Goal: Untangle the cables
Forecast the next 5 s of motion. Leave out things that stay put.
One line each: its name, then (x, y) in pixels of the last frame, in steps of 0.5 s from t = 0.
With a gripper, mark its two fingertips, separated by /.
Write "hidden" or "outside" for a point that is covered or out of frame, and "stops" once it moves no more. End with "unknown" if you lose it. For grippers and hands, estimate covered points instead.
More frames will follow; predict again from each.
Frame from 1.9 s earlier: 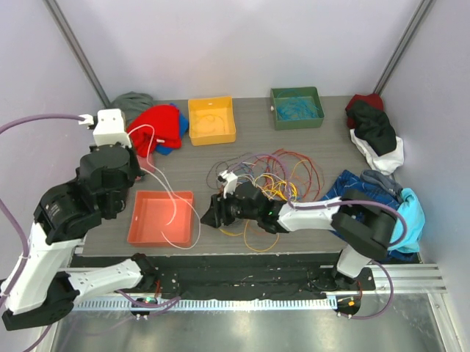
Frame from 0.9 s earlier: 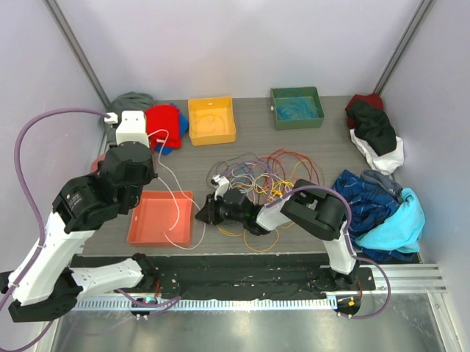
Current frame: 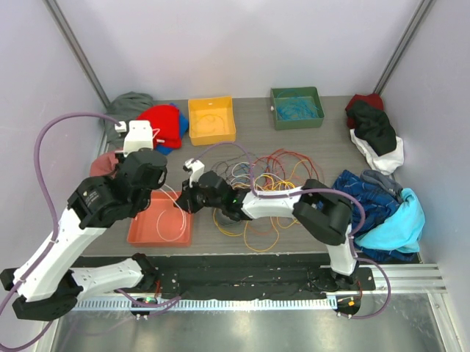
white cable: (167, 203) (170, 210) (177, 204) (183, 198) (186, 200) (186, 201) (187, 202) (189, 197) (189, 197) stops
salmon-red square tray: (161, 218) (161, 218) (171, 213) (180, 208) stops
robot's left gripper: (141, 163)/(142, 163) (141, 171)/(141, 171) (152, 179)/(153, 179) (165, 189)/(166, 189) (170, 205)/(171, 205) (175, 203)/(175, 203) (161, 199)/(169, 199) (147, 191)/(167, 189) (157, 193)/(177, 189) (161, 191)/(180, 187) (161, 195)/(180, 191)
robot's right gripper: (176, 204)/(176, 204) (178, 211)/(184, 207) (192, 213)/(198, 208) (191, 198)/(199, 193) (211, 187)/(219, 182) (209, 194)/(220, 187) (209, 191)/(220, 185) (210, 190)/(221, 184) (205, 169)/(216, 166) (203, 169)/(214, 165) (206, 166)/(216, 163)

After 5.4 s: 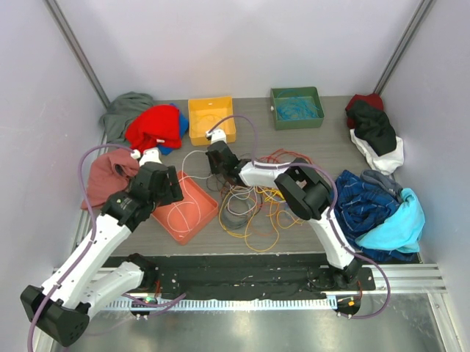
white cable: (191, 191) (183, 200) (176, 213) (177, 215) stops
robot's left gripper: (161, 194)/(180, 190) (159, 196)/(178, 191) (153, 194)/(172, 188) (153, 194)/(172, 187) (171, 190)/(188, 185) (185, 189)/(199, 183) (182, 189)/(196, 184) (182, 193)/(197, 187) stops
robot's right gripper: (213, 163)/(213, 163) (192, 170)/(192, 170) (188, 195)/(189, 195) (196, 204)/(207, 196) (224, 182)/(237, 177) (243, 175)/(253, 173) (238, 160)/(249, 159) (233, 163)/(244, 167) (230, 158)/(240, 163) (230, 162)/(241, 166) (230, 170)/(241, 173)

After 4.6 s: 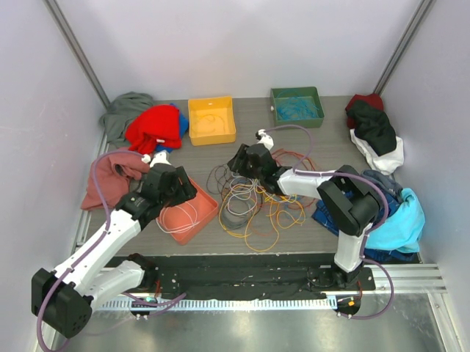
white cable: (242, 180) (242, 180) (242, 180) (244, 181) (244, 170) (244, 158) (245, 160) (245, 161) (216, 153) (199, 153) (193, 180)
robot's left gripper: (181, 195)/(195, 190) (181, 195)/(195, 190) (181, 195)/(195, 190) (180, 195)/(195, 190) (179, 190)/(195, 184) (198, 172)/(215, 173) (230, 167)/(249, 184) (236, 165)/(244, 171) (220, 146)/(221, 146) (175, 120)/(176, 120) (177, 176)/(177, 176)
robot's right gripper: (230, 163)/(241, 167) (229, 168)/(241, 171) (232, 163)/(235, 165) (242, 166)/(242, 166) (232, 142)/(232, 142) (238, 120)/(238, 120) (236, 125)/(236, 125) (246, 124)/(246, 124) (251, 135)/(263, 134) (249, 162)/(262, 161) (255, 169)/(267, 168)

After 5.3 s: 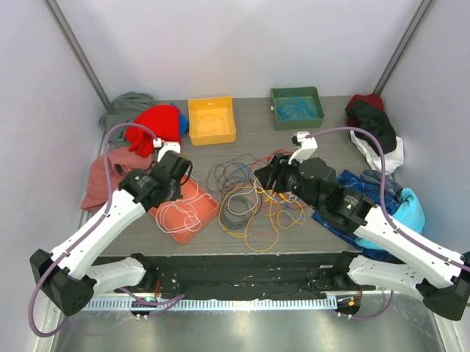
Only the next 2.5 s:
robot's left gripper: (170, 191)/(171, 191) (162, 196)/(162, 196) (161, 195)/(162, 195) (144, 182)/(173, 177) (173, 184)/(197, 178) unknown
robot's right gripper: (256, 172)/(268, 170) (256, 174)/(268, 173) (256, 177)/(267, 175) (256, 178)/(268, 176) (272, 189)/(284, 188) unknown

